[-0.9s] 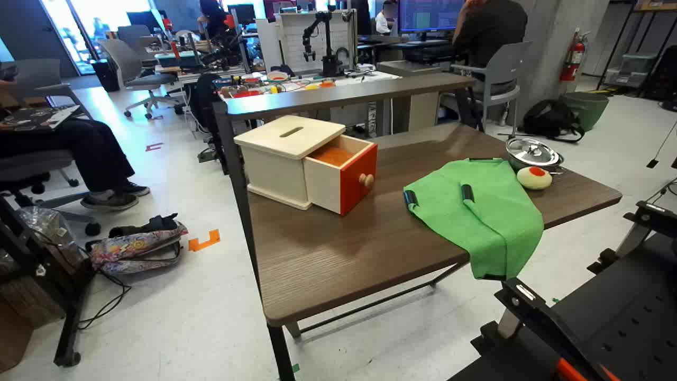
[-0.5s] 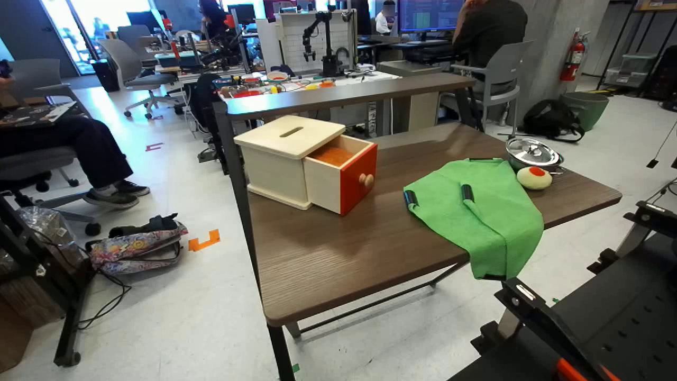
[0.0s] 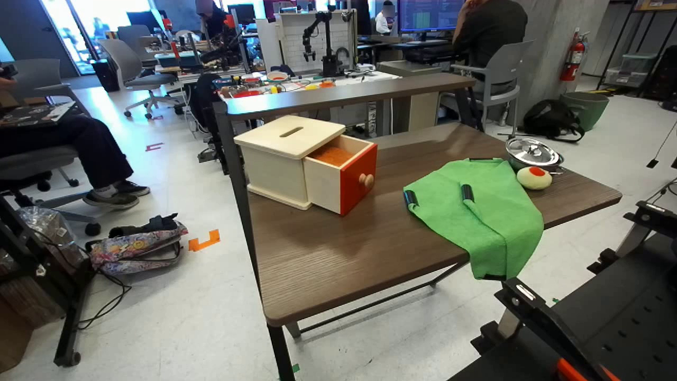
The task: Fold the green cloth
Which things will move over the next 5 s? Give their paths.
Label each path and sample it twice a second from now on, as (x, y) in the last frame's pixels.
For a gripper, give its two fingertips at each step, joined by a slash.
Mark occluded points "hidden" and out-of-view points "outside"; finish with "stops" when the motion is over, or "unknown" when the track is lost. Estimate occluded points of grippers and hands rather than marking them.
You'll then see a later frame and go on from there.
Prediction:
gripper: outside outside (527, 110)/(461, 103) (478, 164)/(421, 159) (462, 204)/(408, 202) (449, 209)/(398, 208) (428, 207)/(394, 206) (412, 205)/(407, 205) (424, 206)/(406, 205) (432, 206)/(408, 205) (420, 203)/(419, 203)

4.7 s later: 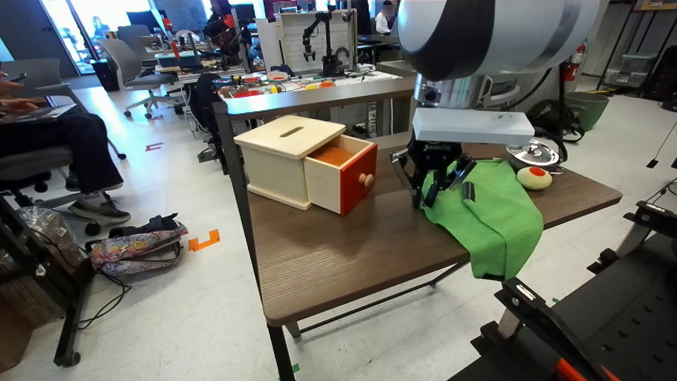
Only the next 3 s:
gripper: (428, 205)/(414, 205) (415, 199)/(414, 199) (415, 169)/(414, 169) (461, 172)/(459, 172) (496, 184)/(494, 184) (499, 202)/(491, 201) (507, 182)/(470, 177)

